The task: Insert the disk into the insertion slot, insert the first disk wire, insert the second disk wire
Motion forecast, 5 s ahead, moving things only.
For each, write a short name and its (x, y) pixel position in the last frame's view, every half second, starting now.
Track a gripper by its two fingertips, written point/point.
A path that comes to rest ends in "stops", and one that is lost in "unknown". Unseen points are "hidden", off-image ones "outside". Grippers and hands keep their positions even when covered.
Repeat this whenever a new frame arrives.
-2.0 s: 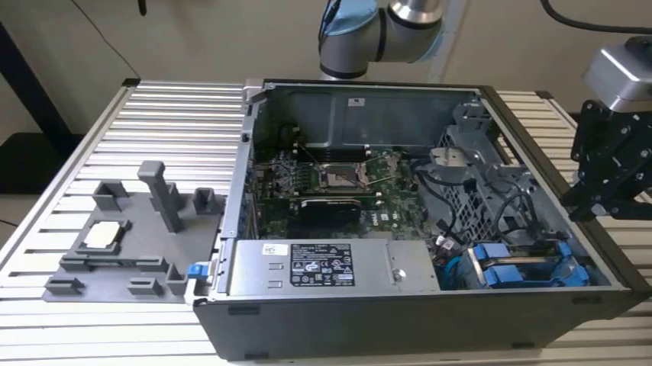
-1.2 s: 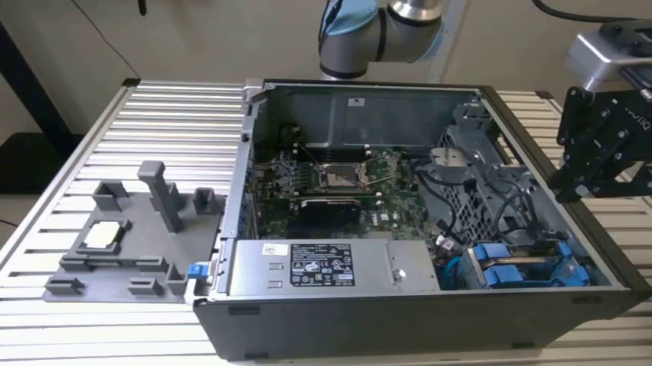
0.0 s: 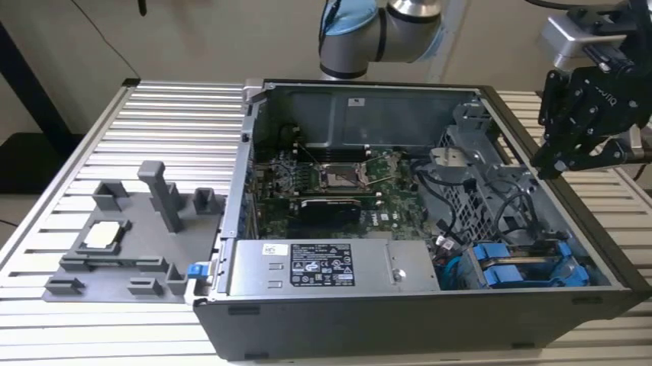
gripper: (539, 164)/(546, 175) (526, 164)/(533, 175) (509, 165)/(515, 176) (494, 166)/(500, 177) (482, 168)/(487, 179) (479, 173)/(485, 184) (474, 175)/(480, 185) (470, 177)/(476, 188) (465, 179)/(472, 190) stops

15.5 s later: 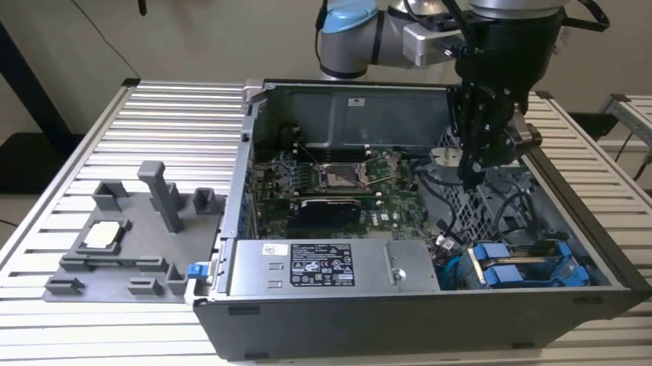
gripper: (467, 179)/(472, 185) (467, 175)/(472, 181) (466, 176)/(471, 182) (466, 178)/(471, 184) (466, 177)/(470, 183) (467, 180)/(468, 181) (465, 179)/(467, 182) (459, 173)/(469, 186) (458, 171)/(468, 184) stops

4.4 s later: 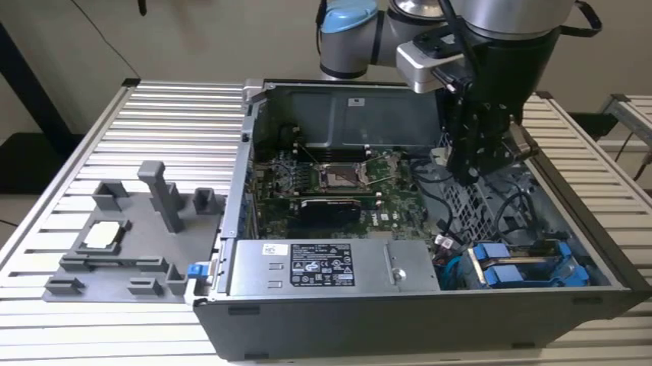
gripper: (457, 169)/(468, 182) (456, 167)/(467, 179) (451, 170)/(462, 183) (451, 175)/(462, 187) (453, 174)/(463, 188) (454, 172)/(464, 185) (455, 175)/(464, 187) (458, 182)/(462, 186) (462, 187)/(465, 191) (469, 193)/(472, 197) (473, 199)/(476, 203)

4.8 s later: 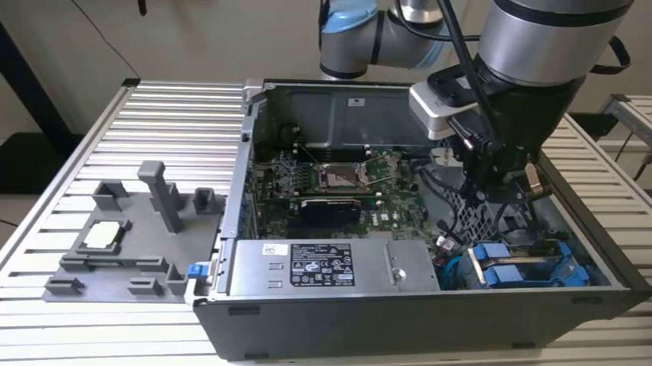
black disk cable with connector: (447, 187) (450, 189) (453, 190) (456, 190) (458, 192) (461, 194) (465, 197) (470, 201) (474, 204) (477, 206) (479, 206)
gripper: (471, 197)/(474, 201) (477, 201)/(480, 205) (482, 204)/(486, 208) (483, 205)/(486, 210) (486, 208)/(489, 212) (489, 213)/(492, 217) (494, 217)/(497, 222) (501, 221)/(504, 226) (508, 225)/(512, 229) (510, 226)/(513, 231) (514, 228)/(517, 232)

